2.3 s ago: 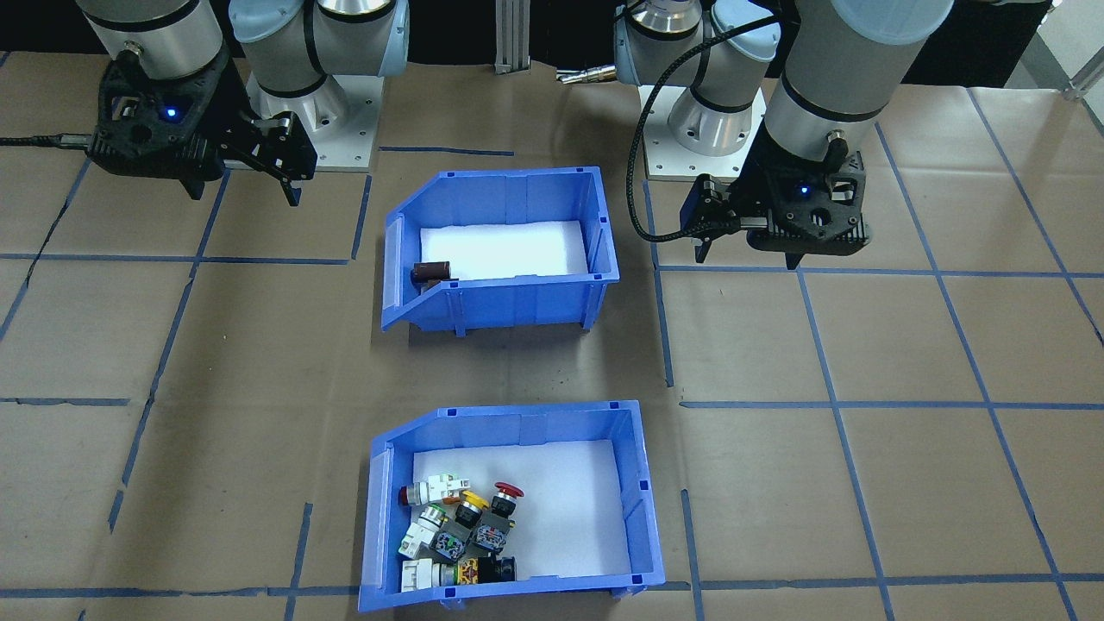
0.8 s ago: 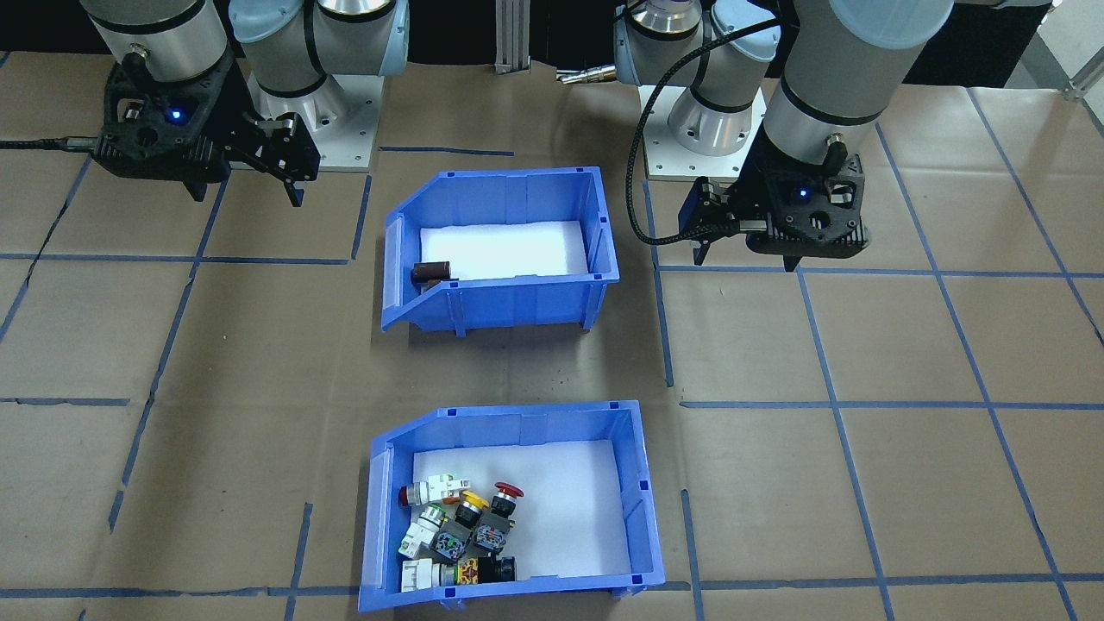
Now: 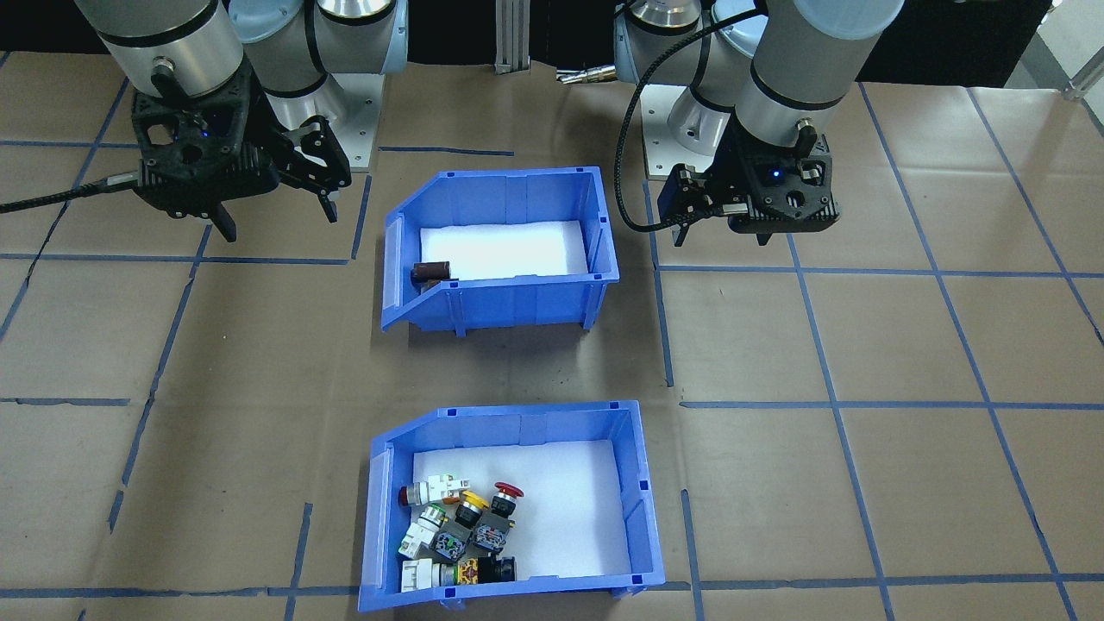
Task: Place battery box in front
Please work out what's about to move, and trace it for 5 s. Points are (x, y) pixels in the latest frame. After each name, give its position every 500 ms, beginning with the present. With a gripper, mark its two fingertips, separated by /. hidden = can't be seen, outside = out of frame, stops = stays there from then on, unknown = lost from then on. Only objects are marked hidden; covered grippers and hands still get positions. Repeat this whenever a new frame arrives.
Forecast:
blue bin with dark batteries: (502, 252) (502, 252) (502, 252) (502, 252) (502, 252) (502, 252) (498, 250) (485, 242) (496, 247) (541, 270) (587, 292)
blue bin with push buttons: (512, 504) (512, 504) (512, 504) (512, 504) (512, 504) (512, 504) (511, 507) (508, 519) (447, 523) (302, 516) (157, 509)
left gripper: (231, 240)/(333, 221) (312, 296)/(381, 281) (394, 351)/(429, 341) (495, 393)/(508, 375) (554, 425)/(559, 399) (548, 460)/(552, 433) (539, 483)/(542, 458) (523, 475)/(525, 460) (447, 466)/(450, 455) (283, 453)/(288, 443) (119, 440)/(126, 430)
right gripper: (676, 245)/(762, 243) (630, 221)/(686, 214) (583, 197)/(610, 185) (545, 183)/(554, 165) (527, 181)/(532, 161) (527, 183)/(531, 165) (523, 183)/(527, 167) (514, 177)/(518, 165) (523, 184)/(527, 174) (558, 209)/(563, 199) (592, 234)/(599, 223)

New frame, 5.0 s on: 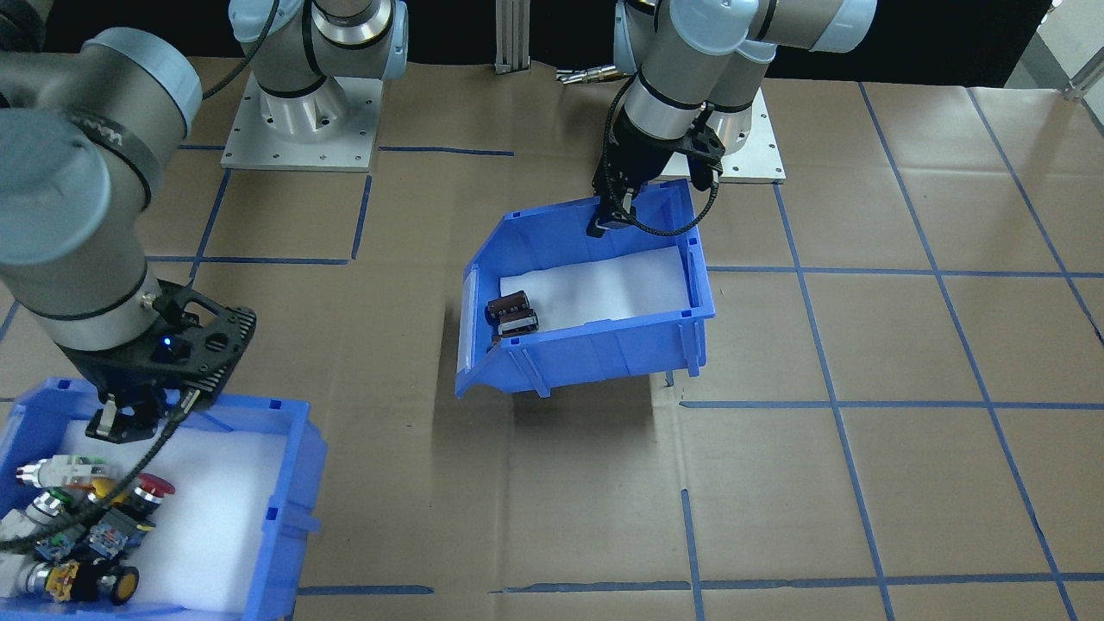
blue bin with dark batteries: (588, 293) (590, 352) (556, 396) (519, 438) (482, 480) (485, 488) (490, 494) stops
blue bin with push buttons: (152, 509) (136, 437) (153, 406) (172, 379) (192, 352) (198, 346) (204, 341) (232, 323) (267, 301) (303, 279) (368, 273)
left gripper: (114, 440)/(121, 430) (106, 360)/(113, 352) (131, 331)/(138, 323) (160, 307)/(165, 298) (188, 283)/(193, 274) (193, 278)/(199, 270) (197, 275)/(203, 266) (228, 259)/(233, 251) (268, 238)/(272, 231) (309, 219)/(312, 212) (374, 213)/(377, 205)
right gripper: (593, 235)/(600, 224) (593, 286)/(604, 272) (572, 328)/(577, 315) (548, 371)/(548, 358) (524, 413)/(520, 401) (525, 428)/(523, 391) (527, 440)/(528, 378) (583, 394)/(609, 347) (654, 329)/(712, 310) (723, 266)/(811, 274) (729, 237)/(819, 245)

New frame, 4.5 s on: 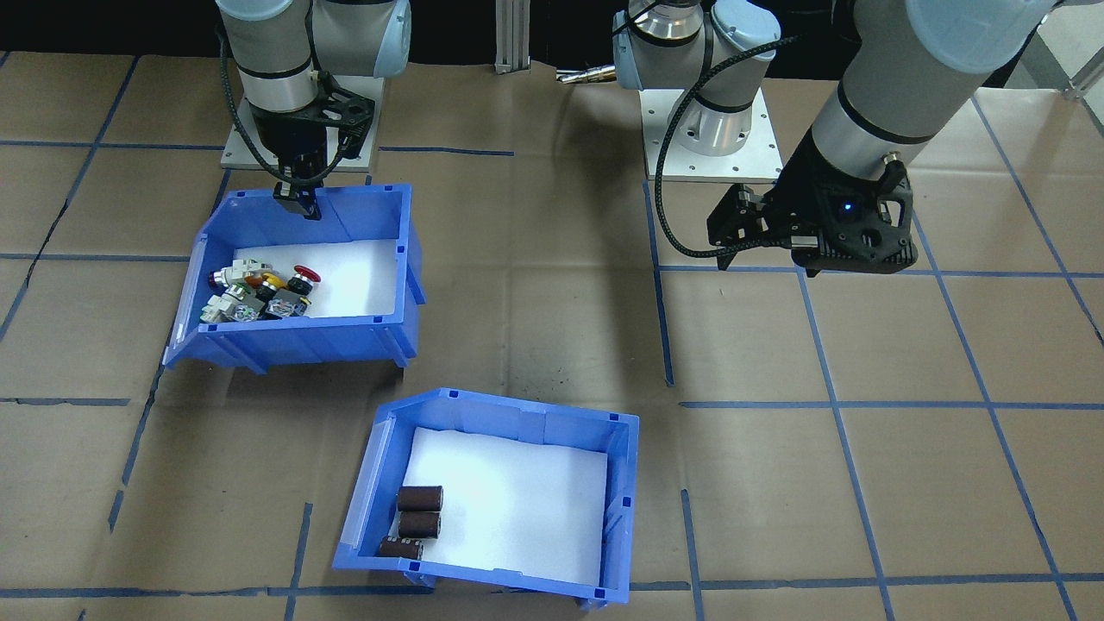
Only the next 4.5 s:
blue bin with push buttons: (300, 279) (365, 273) (424, 268) (438, 272) (452, 275) (461, 278) stops
left gripper: (305, 219)/(309, 212) (371, 214)/(373, 206) (431, 210)/(433, 201) (444, 219)/(447, 208) (458, 227)/(461, 215) (457, 230)/(462, 214) (409, 228)/(432, 206) (303, 237)/(371, 212) (236, 243)/(330, 229) (229, 247)/(323, 250)
right gripper: (723, 267)/(811, 276) (728, 238)/(819, 246) (733, 212)/(826, 219) (731, 211)/(823, 216) stops

